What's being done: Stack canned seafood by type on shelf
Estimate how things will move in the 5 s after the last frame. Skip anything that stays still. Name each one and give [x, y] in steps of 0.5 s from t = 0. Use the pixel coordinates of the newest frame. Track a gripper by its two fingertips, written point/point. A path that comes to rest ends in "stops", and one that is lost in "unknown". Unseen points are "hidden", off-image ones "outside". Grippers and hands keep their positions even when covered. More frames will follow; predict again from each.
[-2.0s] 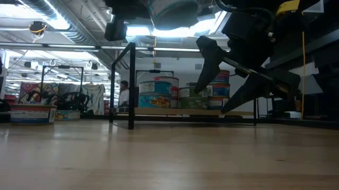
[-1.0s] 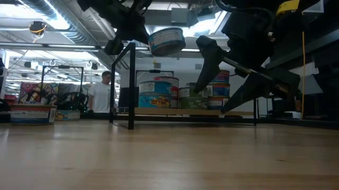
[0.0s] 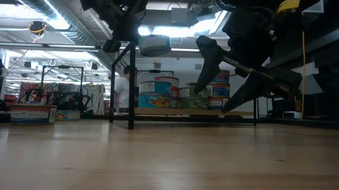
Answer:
light blue tuna can: [155, 45] [154, 56] [155, 66] [156, 73] [156, 74] stops
robot's left gripper: [144, 46]/[144, 46] [144, 54]/[144, 54] [145, 65]/[145, 65] [147, 71]/[147, 71] [147, 71]/[147, 71] [147, 72]/[149, 69] [145, 63]/[148, 59] [126, 53]/[128, 50] [63, 62]/[64, 59] [32, 89]/[33, 88] [34, 100]/[35, 100]

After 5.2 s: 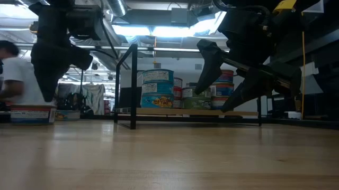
red and blue seafood can: [33, 115] [33, 115] [33, 115] [33, 115] [33, 115] [34, 115] [37, 115] [43, 115] [56, 116] [75, 112] [96, 107]
robot's left gripper: [47, 101]/[48, 101] [47, 101]/[47, 101] [44, 99]/[44, 101] [45, 100]/[46, 102] [43, 107]/[42, 110] [42, 108]/[42, 109] [41, 109]/[41, 109] [47, 106]/[47, 106] [64, 104]/[64, 104] [78, 112]/[78, 112] [76, 124]/[76, 124]
robot's right gripper: [220, 107]/[195, 91] [220, 107]/[195, 91] [220, 107]/[195, 91] [220, 107]/[195, 91] [220, 107]/[195, 91] [220, 107]/[195, 91] [220, 107]/[195, 91] [220, 107]/[195, 91] [217, 105]/[193, 88] [190, 74]/[173, 60] [188, 73]/[173, 58]

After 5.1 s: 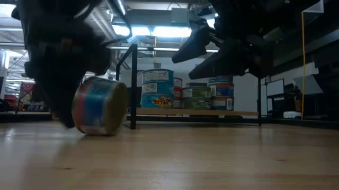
red and blue seafood can: [100, 106] [74, 106] [66, 105] [90, 107] [93, 107] [85, 106] [79, 106] [86, 106] [83, 106] stops
robot's left gripper: [69, 129]/[69, 129] [64, 133]/[64, 133] [72, 108]/[72, 108] [65, 56]/[67, 47] [80, 57]/[91, 19] [86, 62]/[94, 26] [74, 70]/[85, 40] [91, 49]/[107, 13] [63, 67]/[76, 49] [71, 77]/[85, 63] [68, 99]/[79, 93]
robot's right gripper: [189, 73]/[173, 58] [193, 69]/[172, 56] [189, 72]/[170, 60] [190, 73]/[171, 61] [192, 77]/[172, 65] [194, 78]/[173, 66] [194, 79]/[174, 67] [195, 80]/[174, 68] [197, 83]/[176, 70] stops

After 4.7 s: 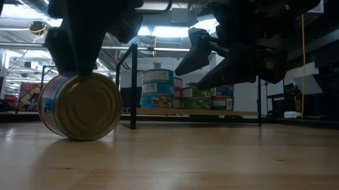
red and blue seafood can: [81, 106] [85, 106] [108, 103] [148, 92] [171, 81] [187, 72] [191, 71] [192, 72] [206, 80] [219, 73] [228, 55]
robot's left gripper: [71, 86]/[85, 74] [74, 100]/[82, 95] [94, 99]/[99, 94] [140, 90]/[147, 85] [166, 78]/[173, 73] [179, 70]/[187, 64] [179, 71]/[186, 64] [180, 73]/[188, 66] [180, 77]/[191, 67] [170, 43]/[175, 22] [167, 35]/[170, 16]
robot's right gripper: [197, 83]/[176, 70] [196, 84]/[176, 71] [201, 94]/[185, 86] [205, 81]/[189, 80] [204, 70]/[186, 72] [202, 69]/[185, 71] [202, 70]/[190, 72] [205, 70]/[192, 73] [210, 76]/[196, 78] [232, 70]/[221, 66] [236, 56]/[228, 48]

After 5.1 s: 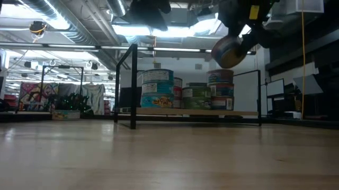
red and blue seafood can: [229, 52] [230, 48] [228, 60] [219, 60] [218, 60] [220, 60] [220, 60] [220, 59] [220, 61] stops
robot's left gripper: [166, 32]/[167, 13] [164, 9]/outside [163, 7]/outside [163, 7]/outside [163, 7]/outside [163, 7]/outside [163, 7]/outside [163, 7]/outside [163, 7]/outside [162, 8]/outside [150, 8]/outside
robot's right gripper: [237, 54]/[229, 45] [237, 50]/[230, 40] [234, 61]/[230, 54] [224, 64]/[221, 56] [223, 65]/[220, 57] [225, 69]/[219, 57] [228, 68]/[218, 57] [228, 64]/[217, 54] [233, 67]/[221, 59] [233, 67]/[222, 59] [243, 63]/[232, 55]

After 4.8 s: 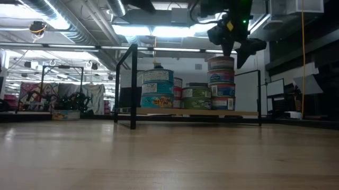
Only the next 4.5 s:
robot's left gripper: [155, 13]/outside [124, 20]/[126, 10] [86, 61]/[88, 63] [77, 94]/[79, 98] [74, 103]/[78, 107] [74, 105]/[78, 109] [71, 112]/[76, 117] [72, 113]/[74, 115] [70, 114]/[70, 114] [66, 115]/[66, 115]
robot's right gripper: [239, 66]/[227, 59] [248, 56]/[240, 50] [257, 51]/[250, 53] [261, 74]/[248, 79] [242, 68]/[230, 74] [233, 62]/[222, 69] stops

